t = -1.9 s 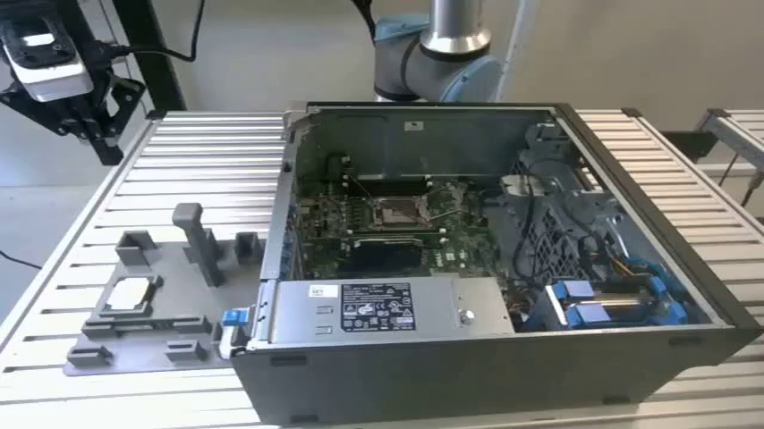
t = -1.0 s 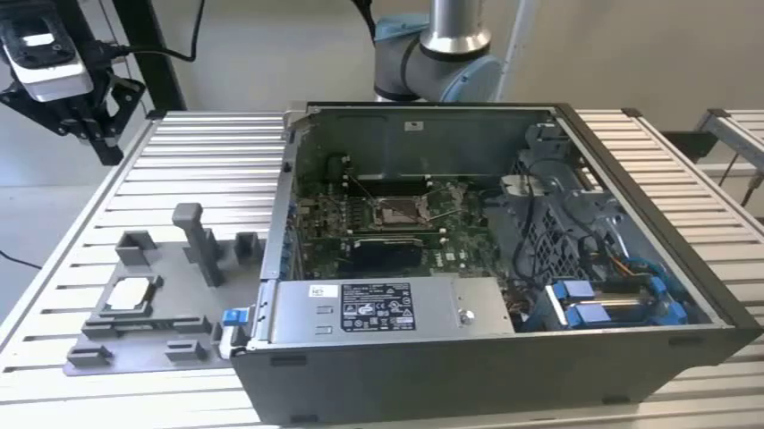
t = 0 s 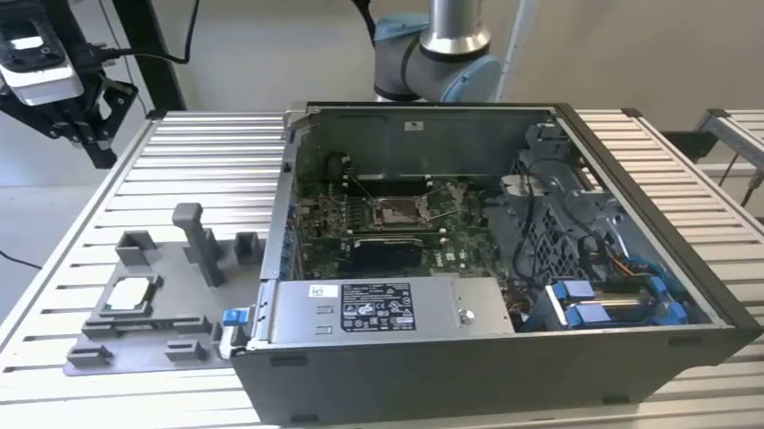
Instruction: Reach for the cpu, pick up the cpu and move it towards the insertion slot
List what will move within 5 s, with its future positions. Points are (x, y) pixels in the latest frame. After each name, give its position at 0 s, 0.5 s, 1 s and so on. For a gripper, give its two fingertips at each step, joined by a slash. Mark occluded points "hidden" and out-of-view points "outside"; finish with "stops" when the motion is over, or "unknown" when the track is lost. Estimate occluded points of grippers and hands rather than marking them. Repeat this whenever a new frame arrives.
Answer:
black two-finger gripper: (103, 166)/(111, 164) (92, 174)/(100, 173) (81, 183)/(90, 182) (63, 189)/(90, 188) (44, 189)/(102, 187) (43, 189)/(103, 187) (40, 189)/(104, 187) (39, 190)/(106, 189) (42, 194)/(108, 193) (45, 198)/(111, 196) (48, 202)/(113, 200)

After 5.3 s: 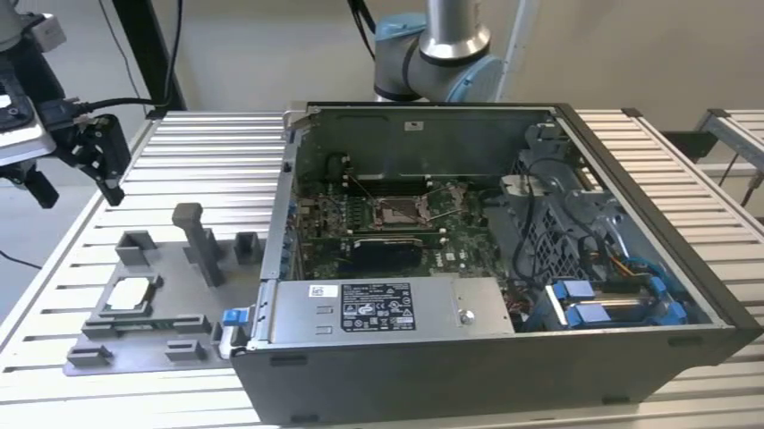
black two-finger gripper: (50, 205)/(115, 203) (53, 209)/(116, 207) (56, 214)/(119, 211) (60, 218)/(122, 216) (62, 222)/(124, 220) (65, 226)/(127, 224) (68, 231)/(129, 228) (71, 235)/(132, 233) (74, 239)/(134, 237) (77, 244)/(137, 241) (79, 248)/(139, 246)

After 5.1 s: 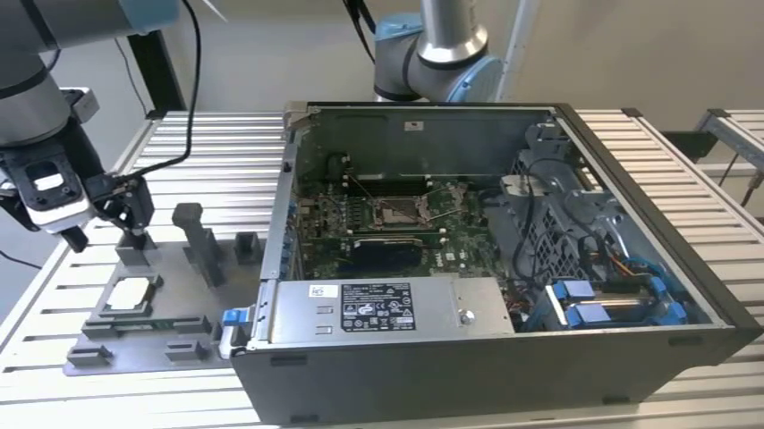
black two-finger gripper: (80, 249)/(140, 247) (83, 254)/(141, 251) (85, 259)/(143, 256) (87, 263)/(144, 261) (89, 268)/(146, 265) (90, 271)/(146, 268) (91, 274)/(147, 272) (91, 279)/(148, 276) (93, 282)/(149, 281) (94, 285)/(150, 284) (95, 288)/(150, 287)

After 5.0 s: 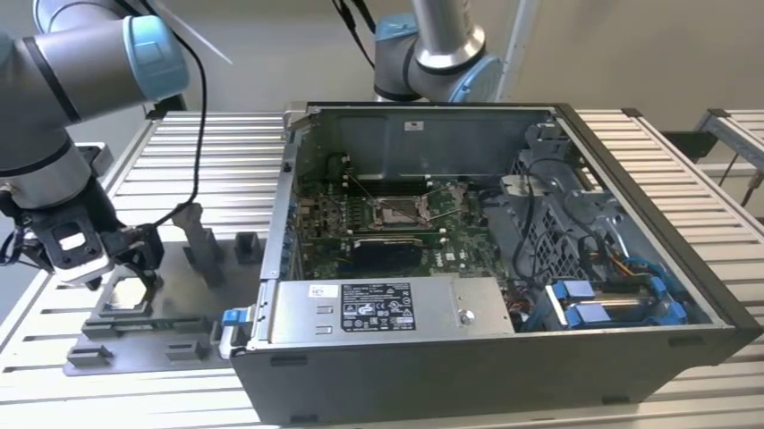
black two-finger gripper: (95, 288)/(150, 287) (97, 291)/(151, 290) (98, 294)/(152, 292) (99, 296)/(153, 293) (99, 296)/(153, 294) (100, 297)/(153, 294) (100, 297)/(154, 295) (100, 297)/(154, 296) (101, 297)/(153, 296) (105, 297)/(151, 296) (108, 298)/(149, 296)

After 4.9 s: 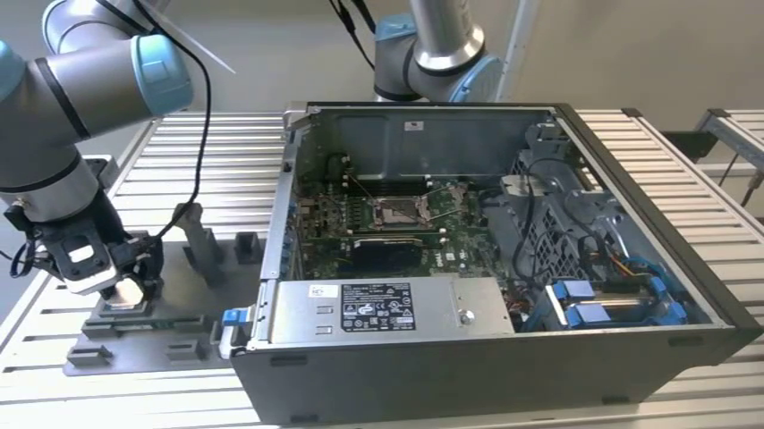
silver square CPU: (128, 293) (127, 291) (126, 289) (125, 287) (122, 283) (119, 280) (117, 277) (113, 273) (108, 268) (104, 263) (99, 257)
black two-finger gripper: (109, 298)/(149, 297) (108, 296)/(148, 295) (107, 294)/(147, 293) (105, 293)/(146, 290) (103, 289)/(144, 287) (100, 286)/(142, 283) (98, 283)/(139, 281) (94, 279)/(136, 277) (90, 273)/(132, 271) (85, 267)/(128, 265) (81, 261)/(124, 260)

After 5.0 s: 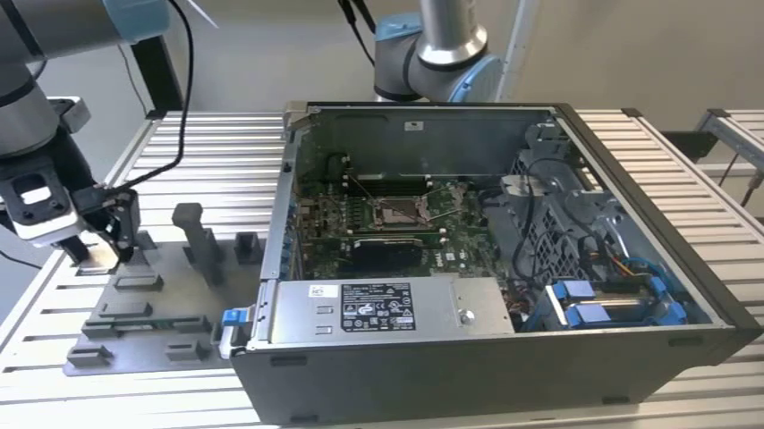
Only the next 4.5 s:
silver square CPU: (99, 257) (94, 250) (89, 243) (85, 236) (79, 230) (74, 223) (69, 217) (65, 212) (61, 207) (56, 201)
black two-finger gripper: (81, 261)/(124, 260) (76, 254)/(119, 252) (71, 247)/(114, 245) (66, 240)/(110, 237) (60, 233)/(105, 231) (55, 227)/(101, 225) (50, 221)/(96, 218) (46, 215)/(93, 213) (42, 209)/(89, 208) (37, 204)/(86, 203)

